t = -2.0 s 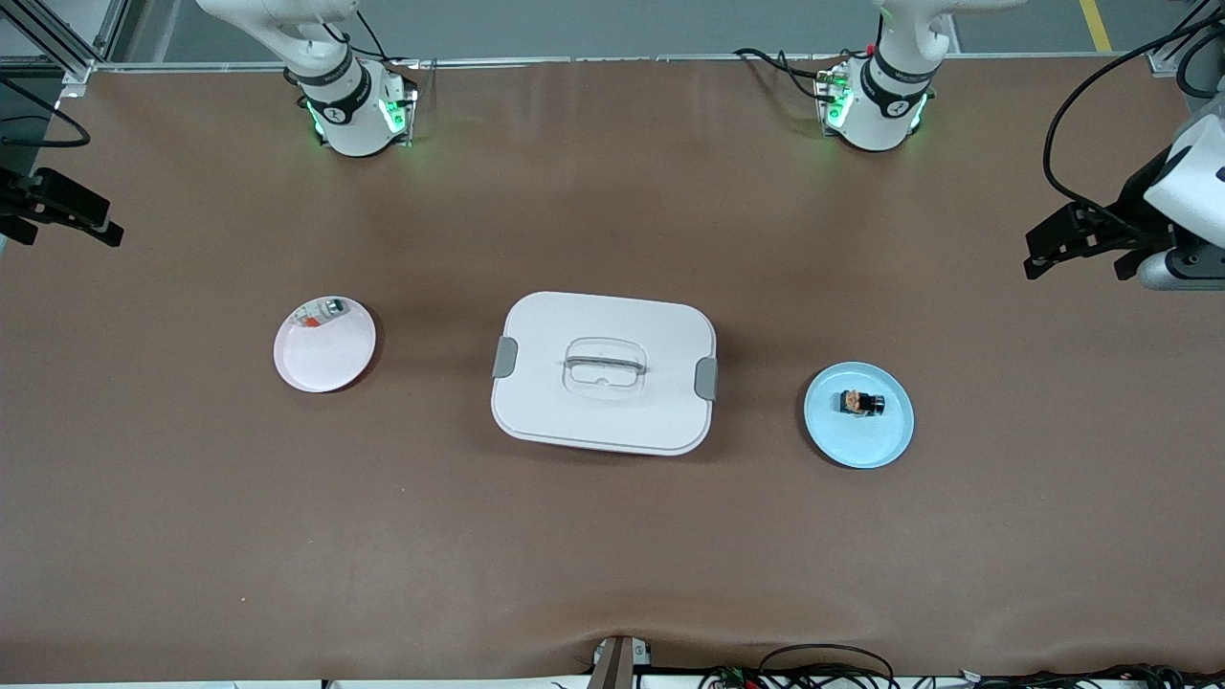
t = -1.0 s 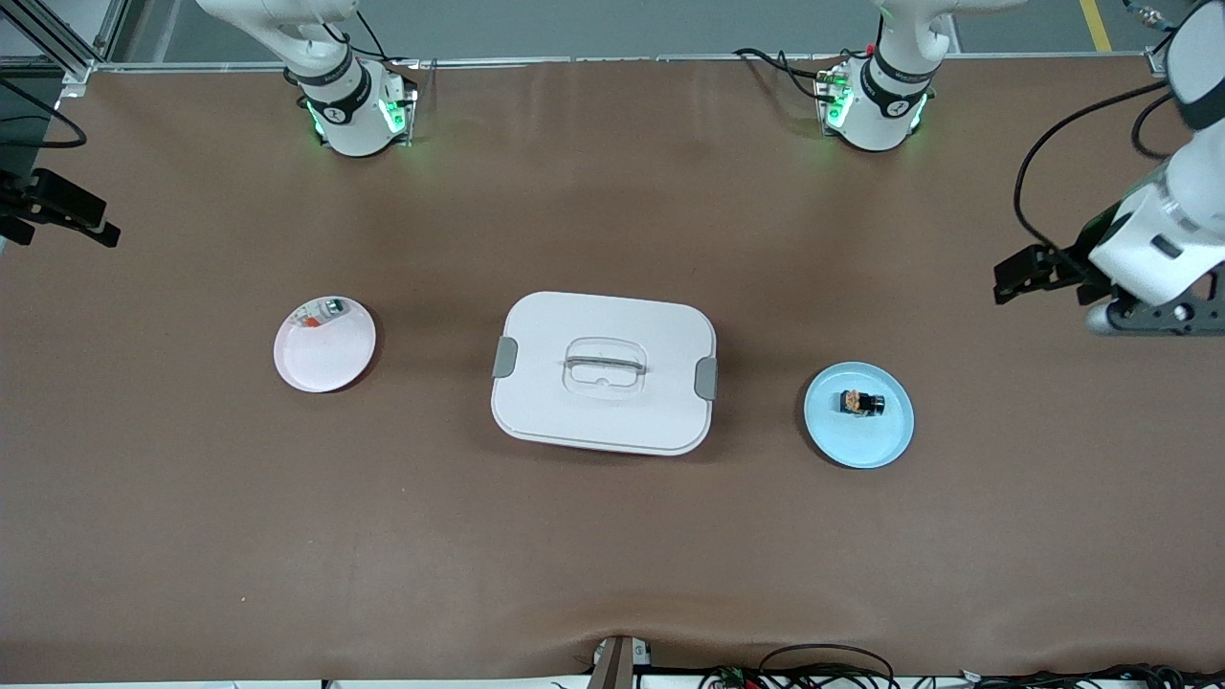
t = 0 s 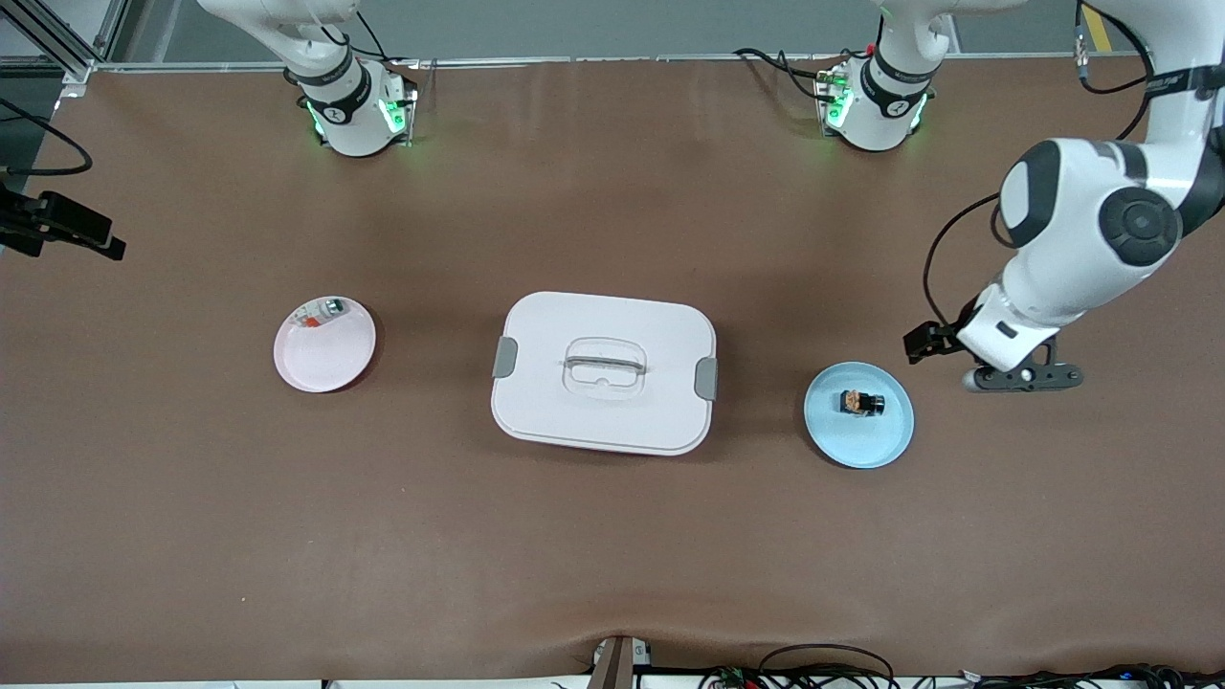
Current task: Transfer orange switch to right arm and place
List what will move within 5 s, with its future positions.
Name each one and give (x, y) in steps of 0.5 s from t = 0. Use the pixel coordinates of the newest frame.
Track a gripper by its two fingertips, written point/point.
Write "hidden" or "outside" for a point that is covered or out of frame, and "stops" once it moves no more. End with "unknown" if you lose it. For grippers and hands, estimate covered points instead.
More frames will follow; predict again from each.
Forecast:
orange and black switch: (863, 404) (863, 404) (863, 404) (863, 404) (863, 404) (862, 404) (861, 404) (859, 404) (860, 404) (867, 398) (885, 362)
robot's left gripper: (914, 359)/(974, 357) (883, 375)/(939, 376) (857, 390)/(911, 391) (846, 395)/(898, 396) (841, 399)/(892, 401) (839, 400)/(889, 402) (839, 402)/(890, 405) (841, 404)/(884, 406) (844, 406)/(881, 407) (853, 402)/(892, 403) (878, 364)/(921, 361)
robot's right gripper: (42, 249)/(119, 252) (45, 251)/(124, 252) (32, 248)/(113, 250) (30, 247)/(111, 249) (28, 245)/(109, 247) (26, 245)/(107, 247) (25, 245)/(106, 247) (9, 243)/(89, 248) stops

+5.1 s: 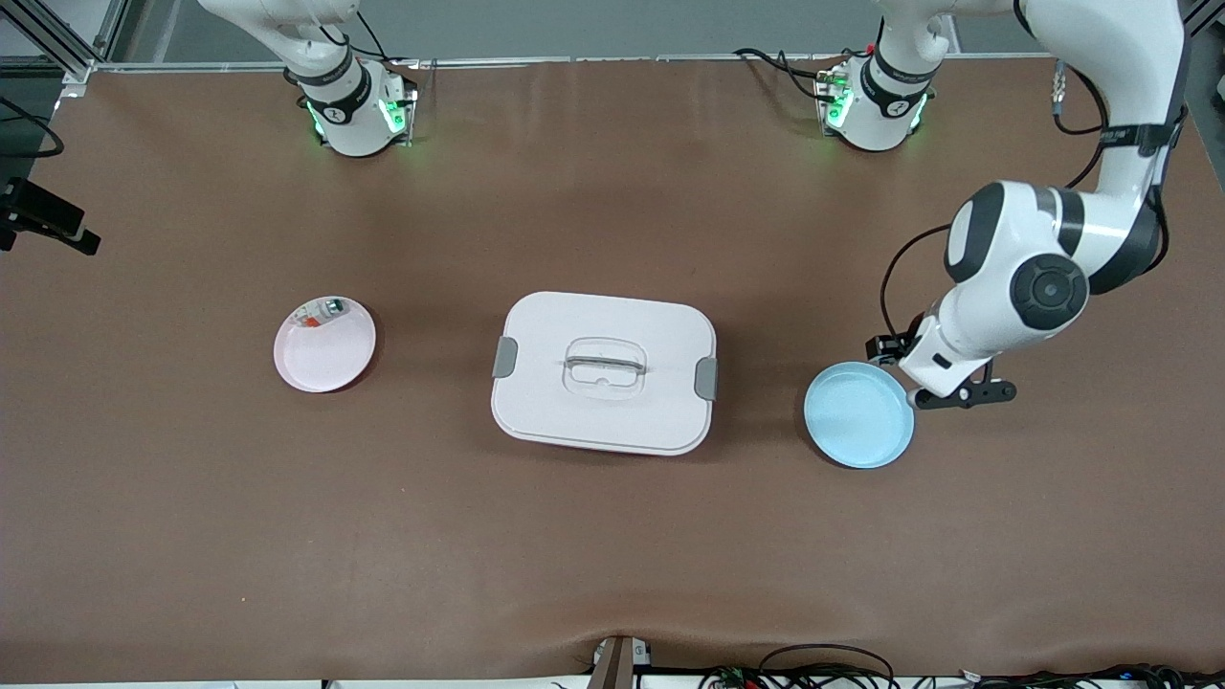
orange and black switch: (888, 356) (852, 296) (785, 245) (684, 225) (600, 215) (552, 216) (519, 216) stops
robot's left gripper: (879, 356)/(922, 352) (839, 299)/(880, 286) (769, 253)/(808, 229) (668, 241)/(695, 204) (583, 235)/(599, 192) (535, 241)/(539, 193) (513, 238)/(519, 191) stops
robot's right gripper: (14, 243)/(93, 247) (14, 239)/(93, 243) (7, 235)/(87, 239) outside/(77, 243) outside/(61, 251) (47, 233)/(120, 233) (245, 263)/(293, 244) (339, 238)/(379, 213) (415, 209)/(460, 187) (470, 215)/(517, 198) (491, 222)/(539, 208)

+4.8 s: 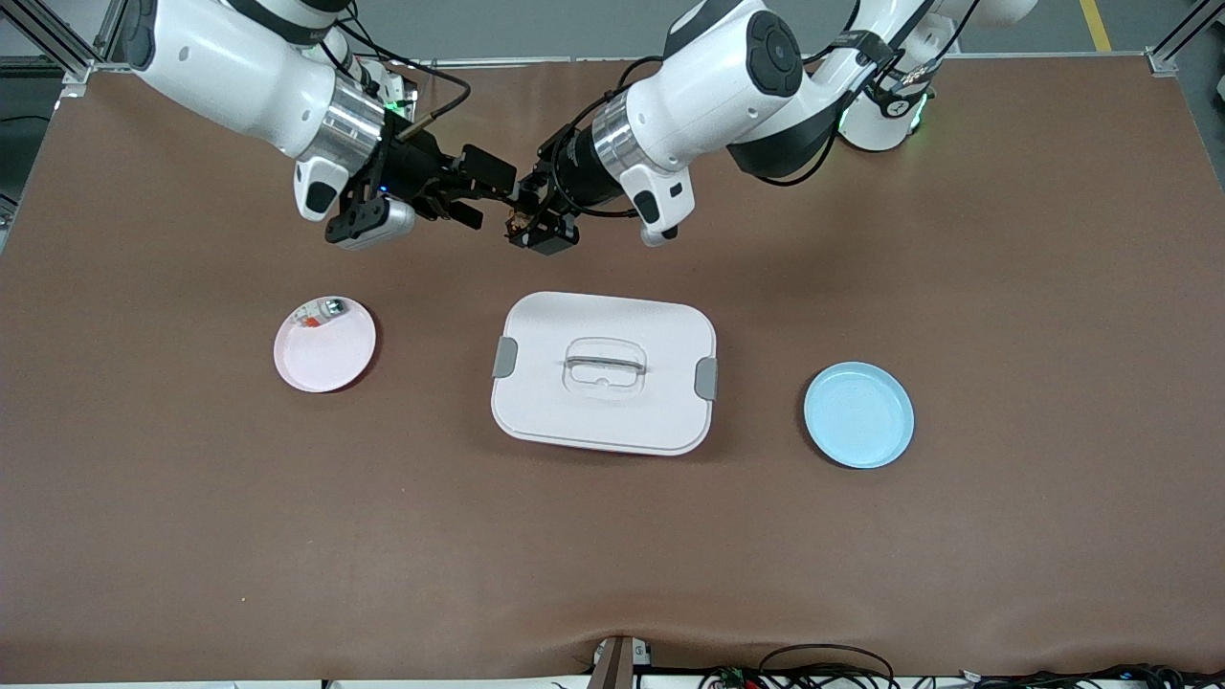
orange and black switch: (521, 220) (521, 220) (521, 220) (521, 221) (522, 223) (517, 232) (510, 241) (472, 254) (414, 268) (374, 286) (356, 304)
robot's left gripper: (514, 240)/(520, 193) (515, 240)/(520, 193) (515, 241)/(521, 194) (516, 242)/(521, 194) (519, 244)/(524, 197) (518, 247)/(525, 184) (525, 250)/(534, 189) (599, 292)/(612, 237) (687, 288)/(713, 247) (789, 288)/(838, 268) (909, 291)/(972, 287)
robot's right gripper: (484, 222)/(532, 207) (493, 224)/(542, 210) (514, 222)/(541, 214) (522, 221)/(540, 216) (524, 224)/(543, 218) (533, 227)/(552, 222) (521, 243)/(541, 233) (444, 265)/(463, 249) (392, 276)/(406, 256) (358, 292)/(367, 272) (355, 312)/(362, 293)

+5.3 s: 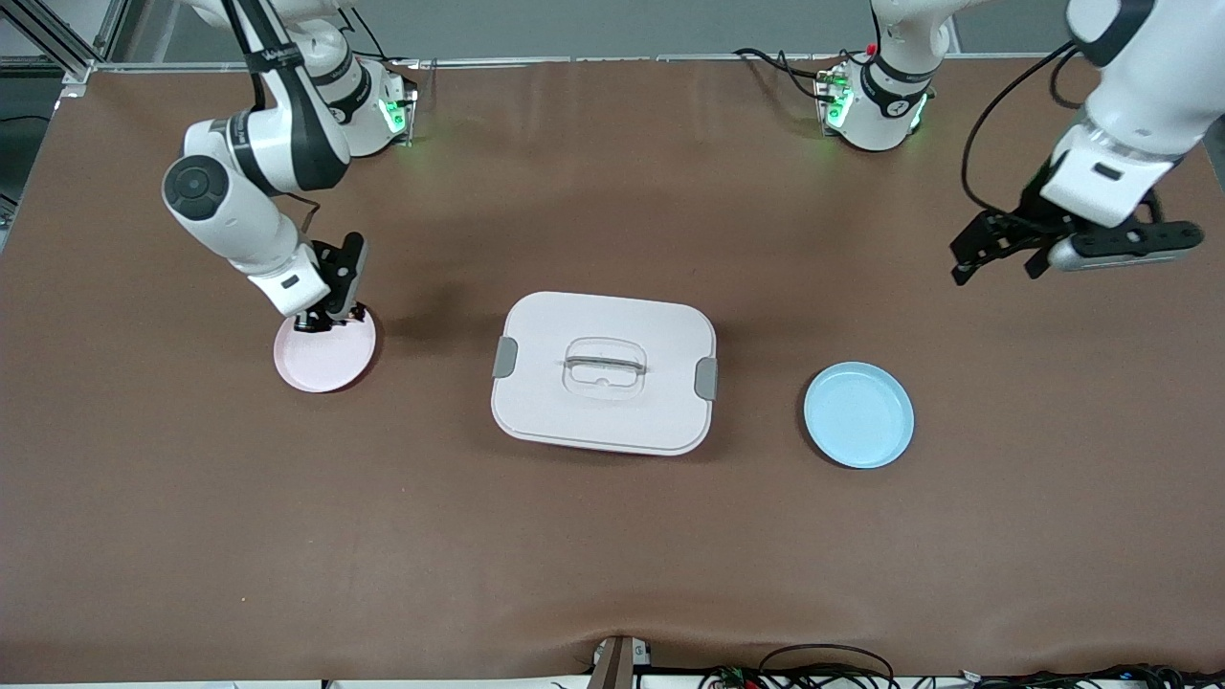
orange and black switch: (344, 312) (334, 321) (342, 336) stops
robot's left gripper: (960, 280)/(1028, 274) (1030, 300)/(1099, 292) (1036, 308)/(1105, 300) (1034, 314)/(1101, 307) (1038, 317)/(1106, 310) (1040, 317)/(1110, 310) (1029, 290)/(1105, 283) (1033, 276)/(1109, 271) (1036, 269)/(1114, 267) (1027, 256)/(1104, 254) (1026, 254)/(1104, 253)
robot's right gripper: (339, 323)/(345, 304) (327, 327)/(333, 310) (340, 348)/(346, 331) (334, 352)/(340, 336) (325, 361)/(340, 325) (325, 360)/(344, 315) (322, 332)/(349, 286) (279, 290)/(320, 248) (225, 251)/(280, 223) (200, 218)/(264, 202) (144, 208)/(210, 198)

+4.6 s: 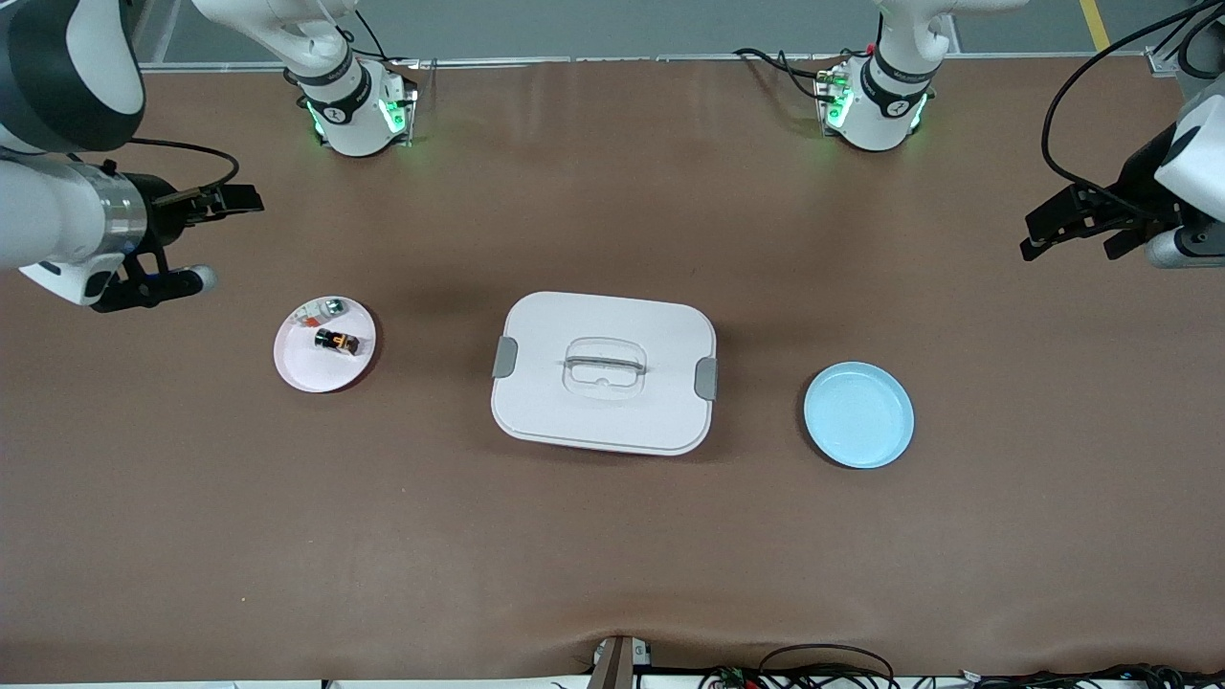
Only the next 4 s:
robot's right gripper: (193, 216)/(257, 202) (123, 205)/(190, 197) (68, 201)/(143, 196) (59, 201)/(135, 197) (60, 207)/(138, 201) (42, 215)/(122, 209) (54, 214)/(134, 208) (45, 222)/(127, 215) (37, 228)/(121, 222)

